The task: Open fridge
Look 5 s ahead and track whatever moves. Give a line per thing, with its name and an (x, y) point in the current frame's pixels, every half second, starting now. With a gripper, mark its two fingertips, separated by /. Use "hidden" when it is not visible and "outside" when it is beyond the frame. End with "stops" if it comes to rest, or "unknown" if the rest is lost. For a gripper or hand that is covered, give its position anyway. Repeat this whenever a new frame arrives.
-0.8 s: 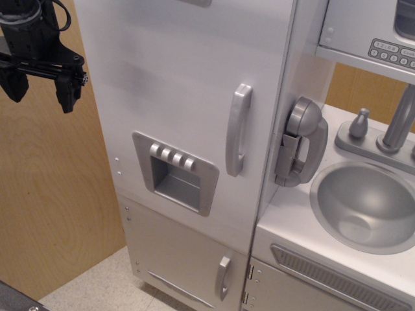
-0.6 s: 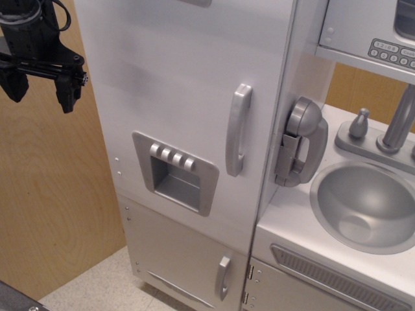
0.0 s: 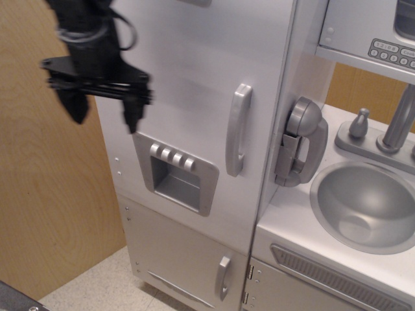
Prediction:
silver fridge door with dispenser: (184, 102) (184, 102) (184, 102) (184, 102) (180, 105) (166, 115) (154, 121) (152, 122) (152, 122) (145, 123) (111, 131)
black robot gripper: (80, 124)/(132, 133) (150, 117)/(201, 130) (183, 112)/(233, 127) (206, 112)/(249, 127) (211, 131)/(233, 139) (178, 154)/(195, 162) (147, 185)/(188, 206) (184, 210)/(241, 241) (240, 195)/(294, 225) (233, 179)/(281, 208) (170, 178)/(215, 207)

